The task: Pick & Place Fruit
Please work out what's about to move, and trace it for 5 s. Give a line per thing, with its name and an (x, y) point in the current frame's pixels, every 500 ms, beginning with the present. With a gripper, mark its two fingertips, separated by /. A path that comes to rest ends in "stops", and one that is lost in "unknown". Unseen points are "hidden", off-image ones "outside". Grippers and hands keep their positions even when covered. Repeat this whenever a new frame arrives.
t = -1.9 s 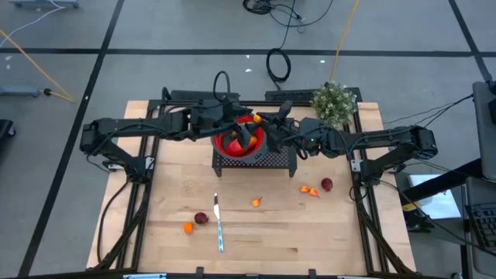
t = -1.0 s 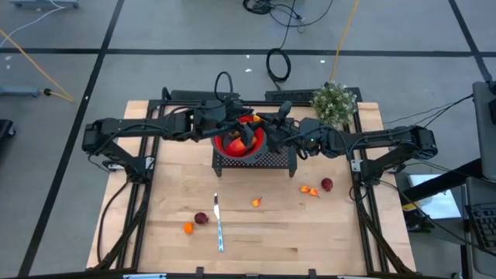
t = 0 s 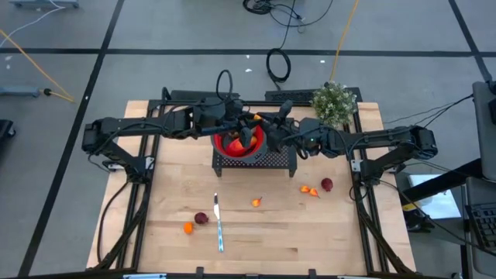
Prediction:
small orange pear: (257, 118) (246, 117) (236, 117) (227, 122) (225, 129) (228, 130) (229, 130) (232, 133) (234, 134) (232, 128) (233, 122)
robot's left gripper: (259, 116)/(261, 119) (255, 118)/(257, 121) (237, 117)/(239, 119) (227, 122)/(230, 124) (225, 127)/(228, 130) (227, 130)/(230, 133) (230, 128)/(232, 131) (234, 130)/(236, 134) (236, 133)/(238, 136) (231, 125)/(233, 129) (238, 123)/(241, 126)
robot's right gripper: (256, 120)/(258, 114) (257, 122)/(260, 113) (265, 113)/(269, 103) (271, 108)/(273, 105) (282, 105)/(282, 105) (287, 113)/(287, 113) (293, 131)/(293, 131) (300, 146)/(300, 146) (314, 147)/(314, 147) stops

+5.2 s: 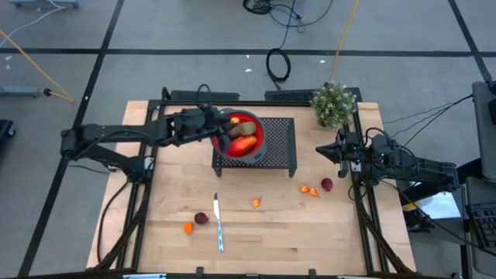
small orange pear: (234, 121) (230, 122) (232, 123) (231, 124) (229, 127) (228, 138) stops
robot's left gripper: (235, 120)/(237, 123) (231, 121)/(233, 124) (233, 122)/(234, 125) (231, 124)/(233, 127) (230, 122)/(233, 128) (228, 114)/(233, 123) (209, 126)/(212, 134) (195, 163)/(197, 170) (180, 185)/(180, 194) (185, 197)/(180, 209) (197, 208)/(191, 219)

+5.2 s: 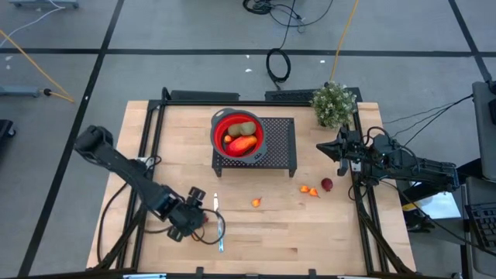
dark red pomegranate: (201, 219) hidden hidden hidden hidden hidden hidden hidden hidden (198, 201) (202, 194)
robot's left gripper: (202, 213)/(197, 223) (203, 216)/(198, 227) (202, 216)/(199, 227) (205, 213)/(202, 228) (204, 208)/(199, 225) (207, 210)/(202, 227) (205, 210)/(201, 227) (205, 211)/(201, 226) (204, 213)/(201, 222) (201, 203)/(200, 213) (206, 190)/(206, 200)

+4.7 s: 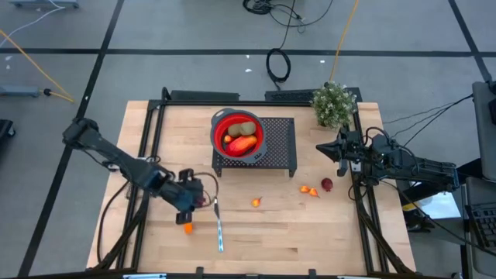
dark red pomegranate: (198, 201) (204, 188) (198, 181) (187, 176) (177, 164) (182, 137) (191, 139) (200, 148) (206, 145) (212, 138) (217, 132)
robot's left gripper: (202, 196)/(202, 206) (210, 185)/(210, 195) (215, 179)/(212, 190) (190, 169)/(179, 182) (191, 168)/(181, 182) (191, 128)/(186, 136) (191, 120)/(187, 124) (204, 136)/(208, 147) (209, 142)/(214, 153) (218, 134)/(222, 145) (221, 125)/(224, 136)

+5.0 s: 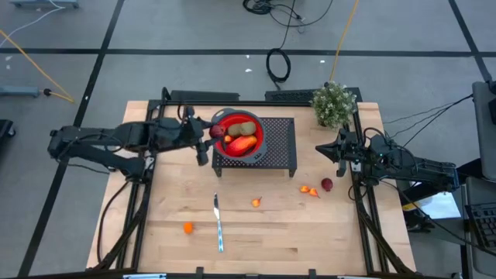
dark red pomegranate: (217, 132) (221, 129) (225, 127) (228, 128) (230, 127) (231, 128) (233, 128) (233, 129) (233, 129) (230, 138) (228, 142)
robot's left gripper: (221, 125)/(224, 136) (225, 118)/(227, 129) (227, 123)/(229, 132) (229, 128)/(231, 137) (229, 130)/(231, 139) (228, 131)/(230, 140) (229, 132)/(231, 141) (229, 132)/(231, 141) (229, 130)/(232, 143) (226, 126)/(230, 141) (218, 125)/(224, 137)

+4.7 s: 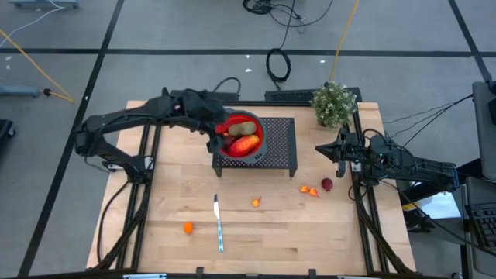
robot's left gripper: (224, 123)/(228, 137) (214, 134)/(220, 143) (201, 162)/(205, 167) (188, 177)/(190, 180) (185, 191)/(186, 192) (185, 210)/(186, 211) (182, 217)/(190, 224) (174, 220)/(189, 229) (174, 224)/(188, 230) (177, 227)/(191, 233) (180, 226)/(193, 231)

